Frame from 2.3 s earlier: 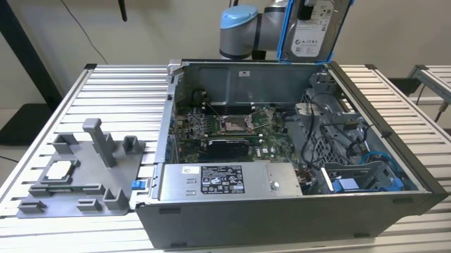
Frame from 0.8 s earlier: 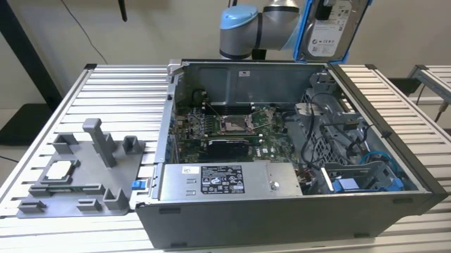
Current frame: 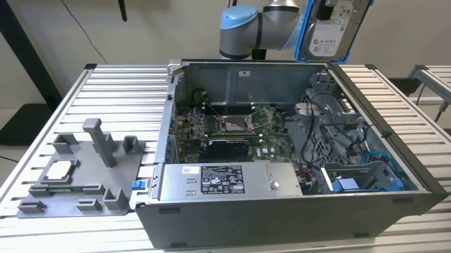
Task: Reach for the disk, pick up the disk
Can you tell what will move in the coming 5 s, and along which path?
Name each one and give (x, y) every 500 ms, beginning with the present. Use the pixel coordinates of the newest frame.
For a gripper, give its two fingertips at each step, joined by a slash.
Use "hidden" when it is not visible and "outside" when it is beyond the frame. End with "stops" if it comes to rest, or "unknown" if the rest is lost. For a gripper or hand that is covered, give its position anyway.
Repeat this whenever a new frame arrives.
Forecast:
hard disk in blue caddy: (333, 22) (333, 23) (333, 23) (334, 24) (336, 25) (338, 27) (340, 28) (341, 30) stops
gripper: (322, 17)/(322, 17) (322, 17)/(322, 17) (323, 17)/(323, 17) (324, 18)/(324, 18) (325, 19)/(325, 19) (326, 20)/(326, 20) (328, 22)/(328, 22) (329, 23)/(329, 23) stops

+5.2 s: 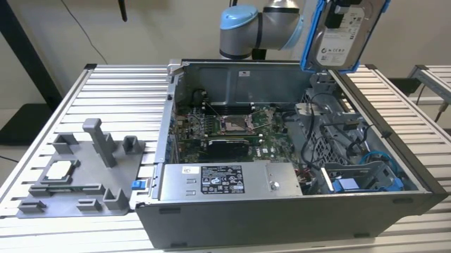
hard disk in blue caddy: (343, 31) (345, 33) (349, 36) (354, 40) (361, 45) (367, 50) (372, 55) (378, 61) (384, 66) (388, 71) (389, 72)
gripper: (331, 24)/(331, 24) (332, 25)/(332, 25) (335, 28)/(335, 28) (339, 32)/(339, 32) (343, 36)/(343, 36) (348, 41)/(348, 41) (354, 47)/(354, 47) (359, 52)/(359, 52) (365, 59)/(365, 59) (369, 64)/(369, 64) (369, 65)/(369, 65)

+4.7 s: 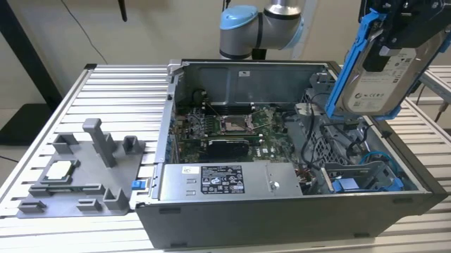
hard disk in blue caddy: (389, 72) (389, 72) (391, 75) (395, 80) (399, 88) (402, 95) (404, 104) (405, 115) (403, 119) (403, 127) (405, 138)
gripper: (369, 65)/(369, 65) (369, 65)/(369, 65) (370, 66)/(370, 66) (374, 72)/(374, 72) (378, 80)/(378, 80) (381, 87)/(381, 87) (382, 95)/(382, 95) (384, 106)/(384, 106) (382, 112)/(382, 112) (380, 119)/(380, 119) (384, 132)/(384, 132)

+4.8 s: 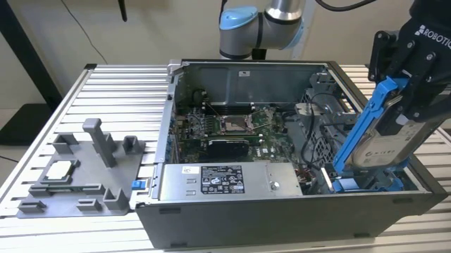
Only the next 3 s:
hard disk in blue caddy: (404, 133) (407, 145) (408, 151) (407, 153) (405, 151) (403, 148) (401, 145)
gripper: (383, 127)/(383, 127) (385, 138)/(385, 138) (386, 143)/(386, 143) (385, 145)/(385, 145) (384, 144)/(384, 144) (379, 138)/(379, 138) (379, 137)/(379, 137)

